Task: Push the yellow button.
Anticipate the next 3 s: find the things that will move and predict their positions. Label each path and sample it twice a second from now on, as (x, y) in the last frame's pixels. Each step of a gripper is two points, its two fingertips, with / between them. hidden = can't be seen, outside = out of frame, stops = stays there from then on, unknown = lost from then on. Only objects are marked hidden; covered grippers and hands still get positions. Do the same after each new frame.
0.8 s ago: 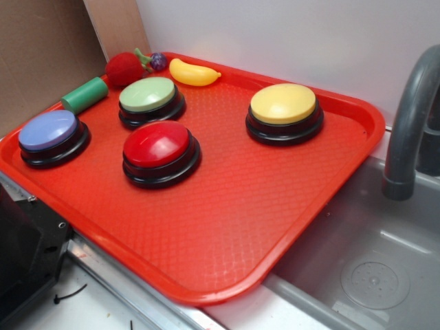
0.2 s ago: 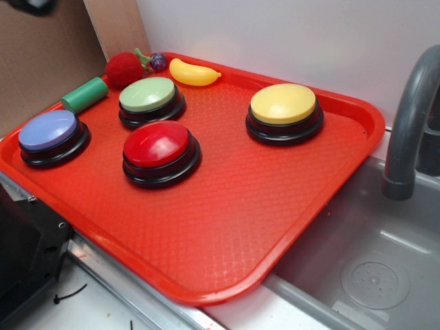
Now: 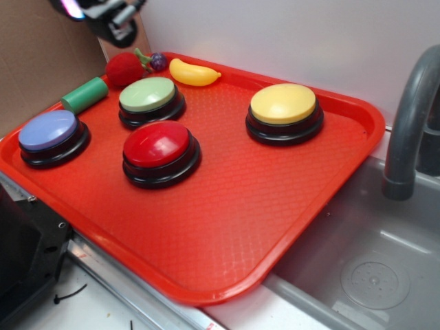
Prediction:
robot's right gripper: (93, 20)/(130, 38) (123, 22)/(161, 41) (265, 67)/(299, 92) (277, 86)/(308, 113) (243, 69)/(275, 95) (221, 48)/(258, 68) (206, 31)/(245, 47)

